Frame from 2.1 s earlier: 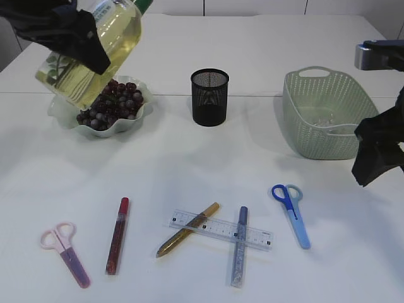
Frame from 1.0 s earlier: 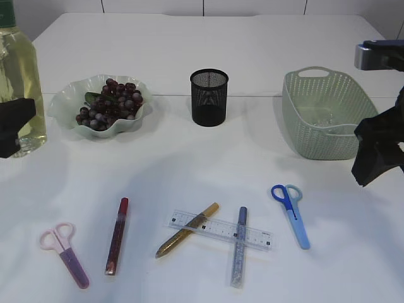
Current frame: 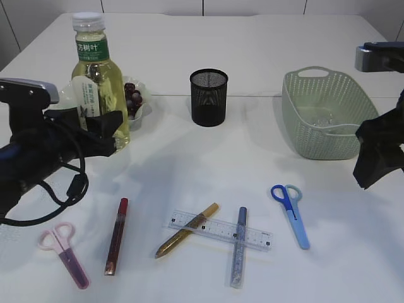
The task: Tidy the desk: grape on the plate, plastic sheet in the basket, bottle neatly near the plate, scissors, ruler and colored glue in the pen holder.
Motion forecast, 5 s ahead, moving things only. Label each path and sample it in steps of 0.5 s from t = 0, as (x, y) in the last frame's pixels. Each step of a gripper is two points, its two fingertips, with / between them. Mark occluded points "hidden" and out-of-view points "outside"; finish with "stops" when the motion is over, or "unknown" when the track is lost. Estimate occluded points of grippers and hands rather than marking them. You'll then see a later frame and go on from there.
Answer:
bottle of yellow tea: (100, 88) (121, 96) (132, 111) (135, 116) (134, 115) (131, 118) stops
robot's left gripper: (94, 111)/(116, 114) (116, 112)/(136, 116) (126, 126)/(145, 130) (128, 130)/(146, 133) (124, 129)/(147, 133) (123, 127)/(149, 132) (119, 112)/(146, 116) (109, 54)/(139, 60) (72, 11)/(106, 11) (51, 53)/(86, 52) (11, 153)/(50, 156)
robot's right gripper: (361, 182)/(402, 174) (361, 182)/(402, 174) (360, 181)/(401, 173) (359, 179)/(399, 171) (359, 179)/(399, 170) (358, 177)/(398, 169) (358, 177)/(398, 169) (358, 177)/(398, 169) (356, 174)/(396, 166) (348, 174)/(388, 168) (325, 174)/(364, 174)

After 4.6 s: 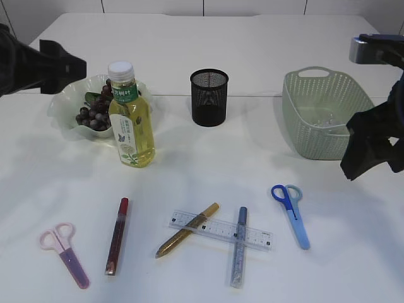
blue scissors: (292, 212) (292, 212) (292, 212) (292, 212) (292, 212) (292, 212) (293, 212) (284, 193) (257, 126) (230, 39) (225, 27)
robot's left gripper: (45, 67)/(81, 67) (8, 160)/(47, 163) outside/(7, 167) outside outside outside outside outside outside/(2, 188) outside outside
robot's right gripper: (348, 174)/(387, 167) (321, 179)/(360, 180) (293, 201)/(331, 199) (279, 202)/(312, 200) (280, 212)/(311, 208) (279, 215)/(310, 212) (288, 213)/(300, 212) (283, 211)/(293, 209) (239, 120)/(249, 120) (226, 35)/(235, 36) (221, 27)/(229, 27)

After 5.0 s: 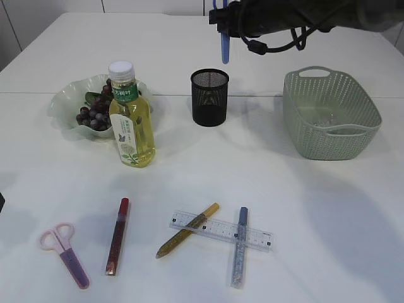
blue scissors: (225, 27) (217, 37) (215, 51) (214, 80) (213, 95) stops
robot's left gripper: outside outside outside outside outside outside outside/(2, 199) outside/(4, 197) (9, 200)/(53, 178) (33, 243)/(75, 215) (34, 235)/(73, 209)
robot's right gripper: (221, 27)/(229, 27) (214, 38)/(222, 39) (211, 53)/(219, 53) (206, 54)/(221, 55) (204, 30)/(220, 33) (257, 43)/(277, 44) (273, 59)/(294, 59) (326, 160)/(351, 157) (353, 184)/(379, 180) stops

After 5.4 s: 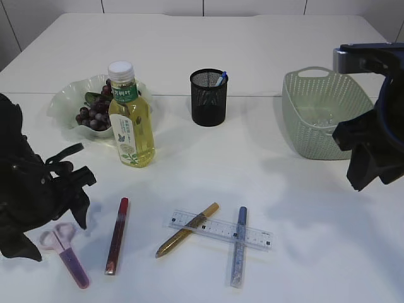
robot's left gripper: (42, 251)/(78, 224) (51, 259)/(86, 235) (49, 251)/(83, 227) (47, 261)/(81, 236) (52, 258)/(85, 233) (52, 260)/(85, 235) (46, 272)/(79, 248) (48, 271)/(75, 252) (54, 259)/(66, 252) (53, 259)/(64, 252) (55, 256)/(65, 249)

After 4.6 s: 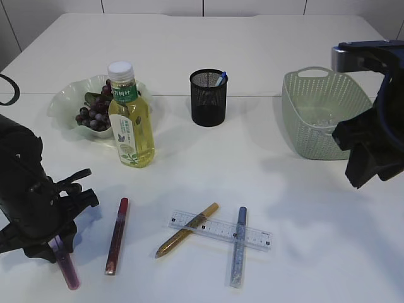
pink scissors: (60, 251) (59, 248) (58, 242) (57, 228) (54, 210) (58, 193) (79, 180) (113, 151) (148, 121) (168, 112) (174, 122)
robot's left gripper: (52, 259)/(63, 252) (55, 255)/(66, 248) (54, 243)/(65, 237) (53, 229)/(64, 224) (50, 208)/(62, 204) (48, 186)/(59, 186) (74, 176)/(84, 177) (112, 157)/(121, 158) (139, 119)/(147, 119) (163, 110)/(171, 110) (168, 119)/(176, 119)
robot's right gripper: (352, 182)/(377, 176) (352, 182)/(377, 176) (350, 180)/(375, 174) (350, 179)/(375, 173) (350, 179)/(374, 173) (350, 179)/(374, 173) (343, 179)/(367, 174) (340, 179)/(365, 175) (322, 171)/(346, 169) (256, 137)/(277, 141) (220, 63)/(239, 75)

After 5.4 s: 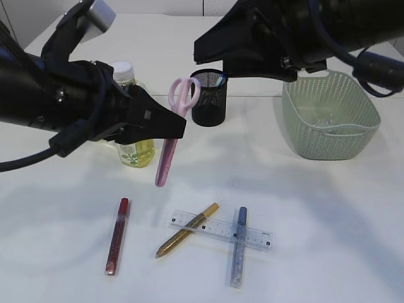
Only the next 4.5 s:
pink scissors: (176, 127) (176, 127) (177, 128) (177, 128) (175, 128) (172, 131) (169, 134) (171, 126) (187, 98) (221, 59)
robot's left gripper: (171, 123)/(179, 124) (171, 124)/(179, 124) (171, 125)/(179, 125) (171, 125)/(179, 125) (171, 124)/(179, 124) (170, 125)/(178, 125) (164, 126)/(186, 128) (153, 146)/(173, 155) (108, 173)/(132, 180) (56, 166)/(79, 166)
robot's right gripper: (197, 53)/(221, 67) (182, 61)/(207, 79) (163, 79)/(190, 94) (163, 88)/(185, 99) (169, 96)/(177, 100) (172, 101)/(175, 102) (169, 103)/(172, 105) (171, 100)/(174, 101) (185, 80)/(188, 82) (225, 44)/(227, 46)

